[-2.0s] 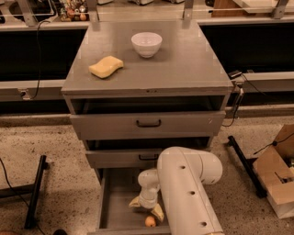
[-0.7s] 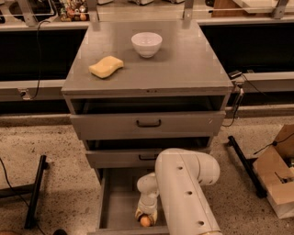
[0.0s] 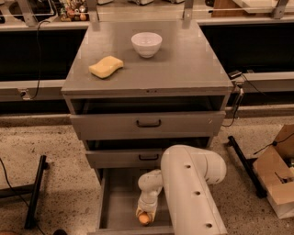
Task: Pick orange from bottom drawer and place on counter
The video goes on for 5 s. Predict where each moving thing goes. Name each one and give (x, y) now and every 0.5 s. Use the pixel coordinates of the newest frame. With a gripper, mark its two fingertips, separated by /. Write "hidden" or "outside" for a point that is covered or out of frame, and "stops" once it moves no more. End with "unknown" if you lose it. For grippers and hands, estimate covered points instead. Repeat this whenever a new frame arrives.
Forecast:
orange: (144, 218) (147, 212) (155, 204) (164, 196) (170, 197) (170, 196) (173, 190) (177, 176) (181, 150) (181, 120) (178, 99)
gripper with yellow fingers: (137, 216)/(151, 222) (140, 210)/(154, 216) (147, 201)/(162, 207) (156, 193)/(172, 199) (161, 194)/(178, 201) (161, 193)/(178, 200) (163, 188)/(181, 194) (167, 174)/(186, 180) (170, 148)/(190, 154) (169, 119)/(190, 125) (166, 98)/(187, 105)

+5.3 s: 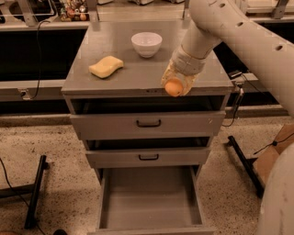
orange: (174, 87) (175, 85) (176, 75) (176, 70) (176, 69) (177, 70) (176, 71) (176, 69) (177, 67) (181, 65) (178, 66)
gripper with yellow fingers: (163, 85)/(184, 95) (164, 83)/(185, 92) (165, 73)/(186, 82) (165, 68)/(186, 76) (166, 67)/(186, 74) (166, 68)/(187, 75) (164, 69)/(189, 75) (155, 65)/(198, 78) (154, 62)/(204, 75) (159, 56)/(209, 71) (168, 47)/(215, 72)

